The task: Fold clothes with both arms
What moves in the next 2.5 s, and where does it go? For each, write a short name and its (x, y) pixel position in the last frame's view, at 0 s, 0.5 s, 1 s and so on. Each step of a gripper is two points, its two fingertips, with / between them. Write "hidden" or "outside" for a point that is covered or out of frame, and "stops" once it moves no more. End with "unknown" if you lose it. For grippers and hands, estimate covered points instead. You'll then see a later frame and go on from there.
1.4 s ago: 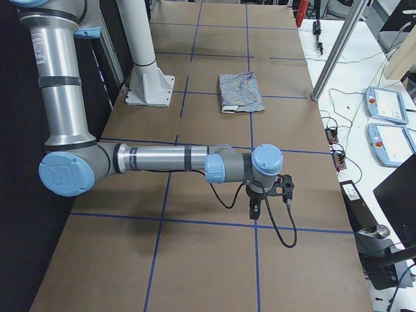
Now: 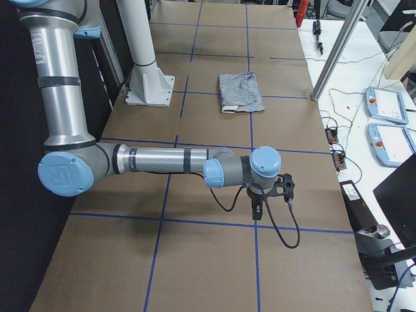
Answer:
robot's right gripper: (255, 192)/(255, 215) (236, 198)/(234, 221) (229, 199)/(226, 222) (228, 200)/(225, 223) (225, 202)/(222, 225) (225, 208)/(222, 231)

